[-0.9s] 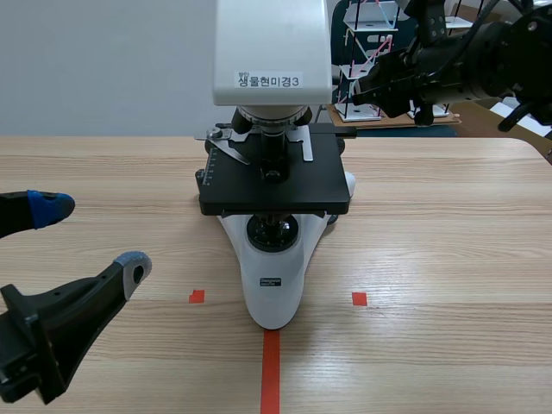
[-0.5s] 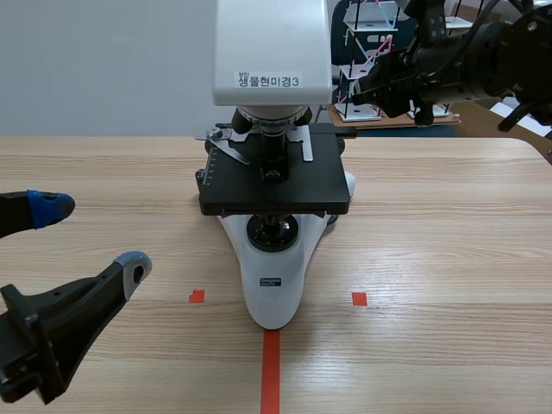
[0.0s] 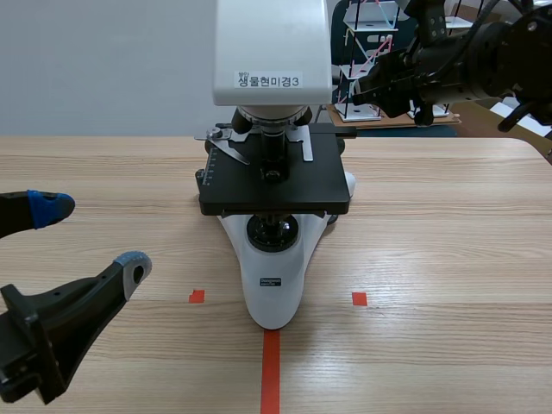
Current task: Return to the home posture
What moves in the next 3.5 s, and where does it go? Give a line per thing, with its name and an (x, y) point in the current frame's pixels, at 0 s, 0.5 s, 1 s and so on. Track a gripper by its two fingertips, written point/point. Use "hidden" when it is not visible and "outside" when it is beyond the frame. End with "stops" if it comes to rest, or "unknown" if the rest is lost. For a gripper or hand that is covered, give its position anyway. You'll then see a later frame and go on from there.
robot's right gripper: (354, 94)/(355, 93) (350, 131)/(386, 112) (383, 189)/(461, 138) (384, 282)/(459, 208) (384, 271)/(460, 197) stops

